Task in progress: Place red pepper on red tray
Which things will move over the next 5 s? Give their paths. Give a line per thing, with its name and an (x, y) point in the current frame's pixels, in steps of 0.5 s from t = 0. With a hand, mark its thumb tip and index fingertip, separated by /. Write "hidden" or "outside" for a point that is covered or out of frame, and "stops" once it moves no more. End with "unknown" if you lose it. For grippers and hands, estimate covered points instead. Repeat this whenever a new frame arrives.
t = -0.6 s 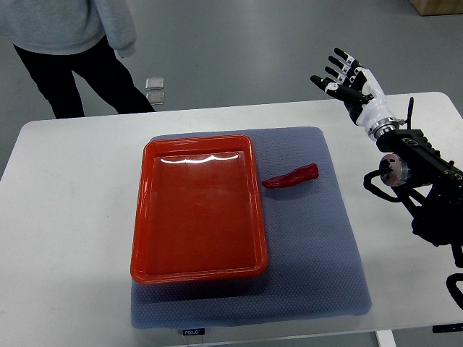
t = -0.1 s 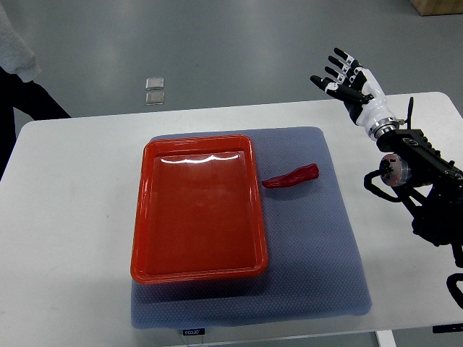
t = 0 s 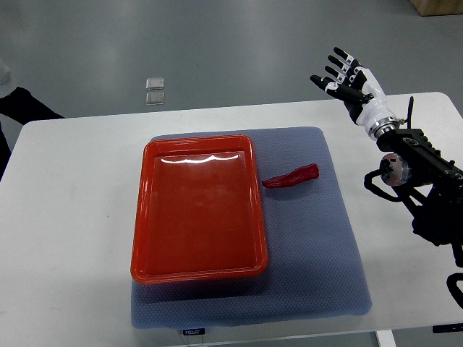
red pepper: (292, 177) (292, 177) (292, 177) (292, 177) (292, 177) (292, 177) (292, 177) (296, 178) (283, 168) (253, 152) (202, 200)
white and black robot hand: (312, 77)/(335, 48) (315, 76)/(339, 46) (317, 75)/(339, 43) (303, 94)/(310, 50) (272, 166)/(241, 116) (295, 190)/(254, 157) (308, 189)/(273, 166) (312, 184)/(288, 173) (294, 171)/(276, 164) (265, 155)/(247, 146) (216, 200)/(196, 193)

